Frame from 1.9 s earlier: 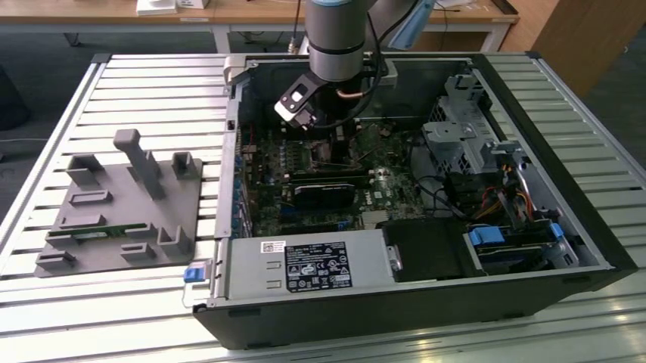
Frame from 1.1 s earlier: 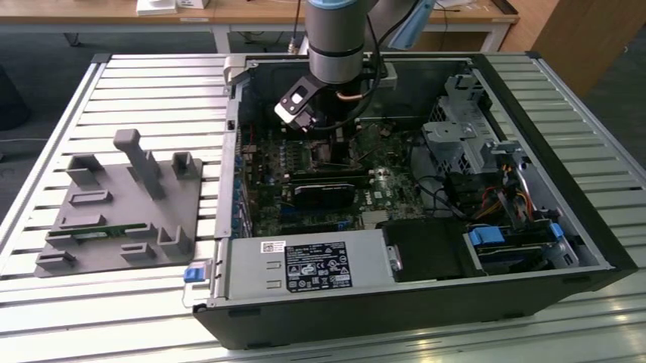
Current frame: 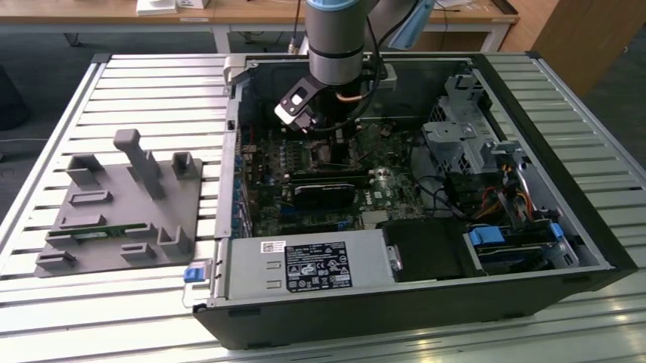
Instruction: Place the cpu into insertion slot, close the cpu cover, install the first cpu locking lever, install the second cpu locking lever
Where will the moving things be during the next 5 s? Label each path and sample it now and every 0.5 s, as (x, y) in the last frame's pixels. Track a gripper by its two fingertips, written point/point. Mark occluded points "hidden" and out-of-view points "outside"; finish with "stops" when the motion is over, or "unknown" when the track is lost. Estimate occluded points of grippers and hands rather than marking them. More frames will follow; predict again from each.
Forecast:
gripper: (335, 173)/(333, 155) (335, 173)/(333, 155) (335, 173)/(333, 155) (335, 174)/(332, 153) (335, 172)/(332, 151) (335, 172)/(332, 151) (335, 169)/(332, 149) (336, 169)/(332, 149) (335, 166)/(333, 154) (334, 161)/(333, 156) (333, 158)/(333, 157)

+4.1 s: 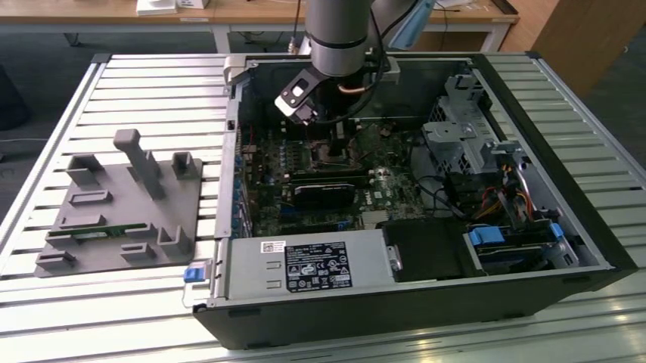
gripper: (335, 165)/(333, 154) (334, 160)/(333, 157) (333, 157)/(333, 157) (333, 156)/(333, 156) (333, 155)/(333, 155) (333, 153)/(333, 153) (333, 150)/(333, 149) (334, 144)/(333, 144) (334, 144)/(334, 144) stops

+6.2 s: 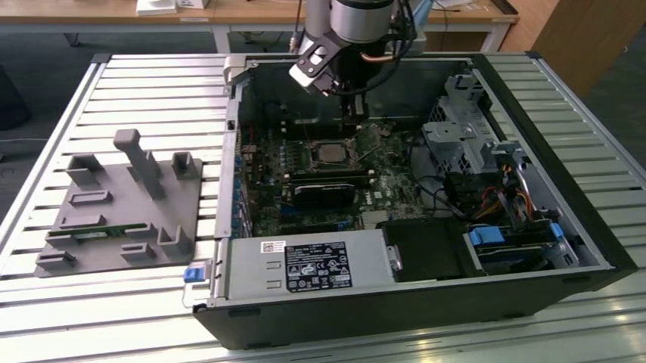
gripper: (346, 140)/(346, 140) (352, 140)/(352, 139) (359, 139)/(359, 139) (365, 139)/(365, 139) (370, 139)/(370, 139) (375, 139)/(375, 139) (379, 139)/(379, 138) (382, 138)/(382, 138) (386, 138)/(386, 137) stops

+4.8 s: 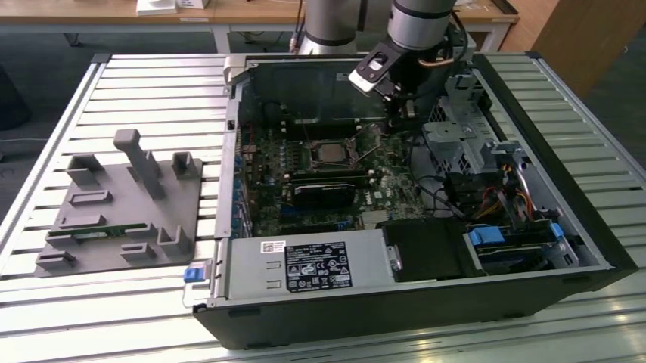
metal cpu locking lever: (366, 154) (365, 154) (364, 153) (362, 152) (356, 149) (353, 148) (349, 148) (342, 153) stops
gripper: (388, 140)/(388, 140) (387, 143)/(387, 142) (382, 143)/(382, 143) (377, 144)/(377, 144) (370, 144)/(370, 144) (364, 145)/(363, 145) (360, 145)/(360, 145) (359, 146)/(359, 146) (358, 147)/(358, 147) (352, 148)/(352, 148) (349, 152)/(349, 152)

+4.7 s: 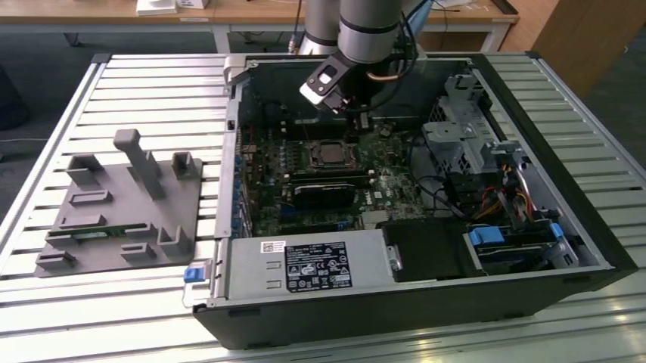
gripper: (350, 150)/(350, 150) (348, 153)/(348, 153) (341, 154)/(341, 154) (339, 156)/(339, 155) (334, 157)/(334, 157) (326, 159)/(326, 158) (324, 160)/(324, 160) stops

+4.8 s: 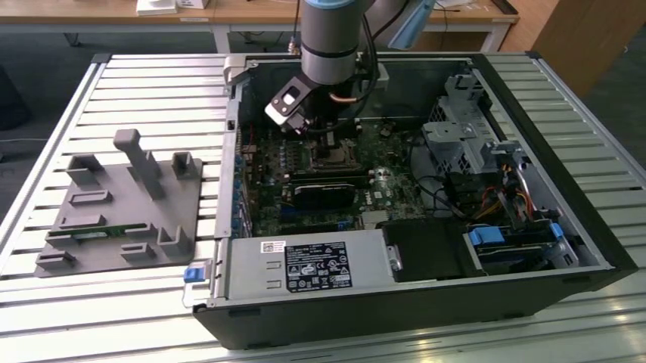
gripper: (322, 164)/(322, 164) (322, 165)/(322, 164) (323, 164)/(323, 164) (323, 162)/(323, 162) (325, 161)/(325, 161) (328, 161)/(328, 161) (330, 161)/(330, 161) (332, 161)/(332, 161) (332, 161)/(332, 160) stops

